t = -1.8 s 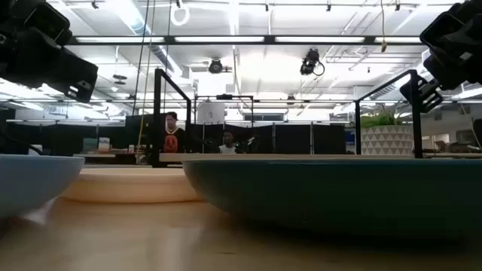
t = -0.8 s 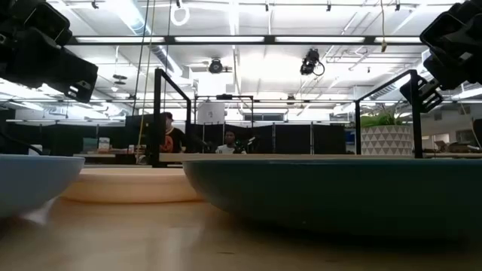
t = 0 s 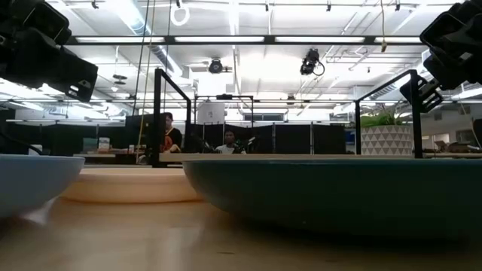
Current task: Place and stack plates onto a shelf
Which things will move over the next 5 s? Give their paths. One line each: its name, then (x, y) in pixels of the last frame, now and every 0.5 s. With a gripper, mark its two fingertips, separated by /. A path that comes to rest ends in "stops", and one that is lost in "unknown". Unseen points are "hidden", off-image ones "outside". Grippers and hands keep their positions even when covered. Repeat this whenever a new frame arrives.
wooden shelf with black frame: (287, 145) (287, 145) (283, 145) (280, 145) (277, 145) (275, 145) stops
robot's left gripper: (96, 71)/(96, 71) (96, 69)/(96, 69) (101, 21)/(101, 20) (105, 15)/(104, 14) (111, 19)/(111, 19) (120, 32)/(120, 31) stops
robot's right gripper: (445, 40)/(435, 49) (445, 40)/(435, 49) (428, 38)/(419, 45) (404, 38)/(397, 45) (385, 30)/(381, 35) (385, 49)/(381, 53) (443, 65)/(431, 68) outside/(476, 130) (480, 187)/(437, 173) (456, 188)/(450, 187) (445, 154)/(443, 153)

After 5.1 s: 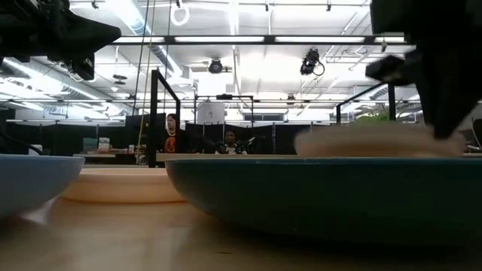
pale peach plate: (379, 143) (343, 100) (322, 140) (320, 143) (320, 145) stops
dark teal plate: (339, 198) (339, 198) (339, 198) (339, 198) (339, 198) (339, 198) (339, 198) (334, 199) (324, 198) (346, 148) (330, 71)
robot's left gripper: (120, 34)/(120, 33) (120, 38)/(120, 38) (120, 39)/(120, 38) (120, 39)/(120, 38) (120, 39)/(120, 38) (120, 39)/(120, 39) (121, 41)/(120, 40) (121, 42)/(120, 42) (121, 46)/(120, 46) (121, 46)/(120, 45) (120, 29)/(120, 28)
robot's right gripper: (440, 137)/(439, 137) (396, 85)/(394, 85) (349, 137)/(348, 137) (339, 143)/(338, 143) (337, 143)/(336, 143) (359, 138)/(350, 137) (480, 86)/(447, 91) outside outside/(480, 168) outside (422, 89)/(419, 88)

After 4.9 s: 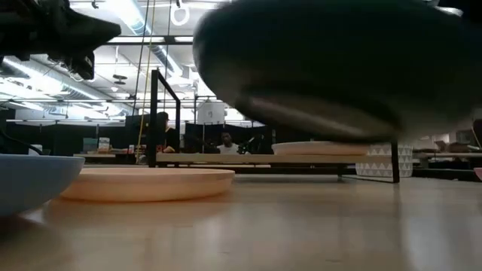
dark teal plate: (343, 66) (279, 90) (228, 113) (219, 139) (218, 142) stops
peach plate: (142, 185) (142, 185) (142, 185) (142, 185) (142, 185) (142, 185) (142, 185) (166, 184) (209, 168) (255, 108) (295, 103)
robot's left gripper: (120, 30)/(120, 29) (111, 17)/(111, 17) (115, 30)/(115, 29) (115, 23)/(115, 23) (115, 23)/(115, 23) (115, 24)/(115, 24) stops
robot's right gripper: (473, 107)/(470, 107) (301, 84)/(300, 84) (250, 111)/(250, 111) (242, 145)/(241, 145) (235, 129)/(232, 127) (234, 116)/(225, 114) (235, 187)/(214, 175) (231, 187)/(224, 183) (275, 175)/(273, 174) (322, 80)/(320, 81) (319, 92)/(318, 92)

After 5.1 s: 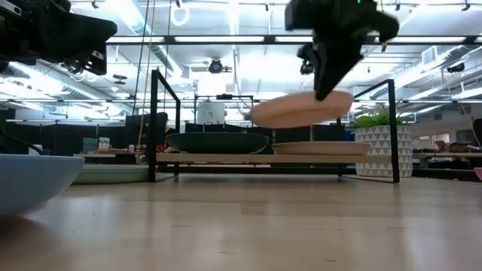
peach plate: (301, 110) (318, 132) (319, 139) (319, 139) (320, 142) (320, 144) (320, 144) (320, 144) (320, 144) hidden (320, 144)
magenta plate: (479, 174) (479, 174) (479, 174) (479, 174) (479, 174) (479, 174) (478, 174) (475, 176) (473, 177) (401, 138) (299, 93)
robot's left gripper: (115, 28)/(115, 28) (115, 29)/(115, 28) (115, 30)/(115, 29) (115, 29)/(115, 29) (115, 29)/(115, 29) (116, 30)/(115, 30) (117, 26)/(117, 25) (117, 22)/(117, 22) (117, 21)/(117, 21) (117, 14)/(116, 14) (116, 8)/(116, 8)
robot's right gripper: (319, 100)/(319, 101) (328, 129)/(327, 129) (322, 121)/(321, 121) (321, 121)/(320, 121) (324, 134)/(323, 132) (339, 110)/(337, 112) outside outside outside outside (340, 74)/(339, 75)

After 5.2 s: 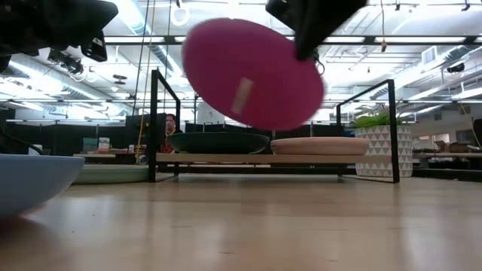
magenta plate: (252, 74) (224, 88) (217, 125) (216, 132) stops
robot's left gripper: (117, 8)/(116, 8) (117, 11)/(116, 11) (117, 15)/(116, 14) (117, 17)/(116, 17) (117, 34)/(116, 34) (117, 25)/(117, 24) (131, 31)/(131, 30) (104, 93)/(104, 93) (43, 129)/(43, 129) (32, 159)/(32, 159) (96, 145)/(97, 144)
robot's right gripper: (300, 61)/(299, 61) (246, 85)/(246, 85) (240, 125)/(239, 124) (220, 81)/(214, 82) (272, 121)/(265, 119) (311, 126)/(301, 122) (305, 138)/(297, 131) (324, 158)/(315, 151) (338, 162)/(330, 155) (328, 156)/(321, 149) (326, 157)/(317, 150)

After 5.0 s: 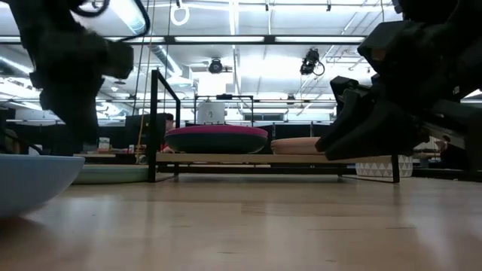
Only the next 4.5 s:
light green plate: (98, 174) (98, 174) (98, 174) (94, 174) (88, 174) (81, 164) (75, 98) (120, 60) (237, 32) (288, 85)
robot's left gripper: (96, 145)/(97, 144) (91, 171)/(92, 172) (82, 155)/(79, 157) (74, 168)/(71, 170) (73, 177)/(72, 179) (65, 173)/(65, 174) (72, 100)/(72, 100) (131, 63)/(131, 63) (241, 33)/(241, 33) (291, 84)/(291, 84)
robot's right gripper: (326, 157)/(317, 150) (329, 160)/(320, 153) (331, 162)/(322, 156) (334, 162)/(325, 156) (334, 162)/(325, 156) (333, 161)/(324, 154) (334, 161)/(324, 155) (333, 161)/(324, 155) (335, 160)/(326, 153) (379, 132)/(368, 128)

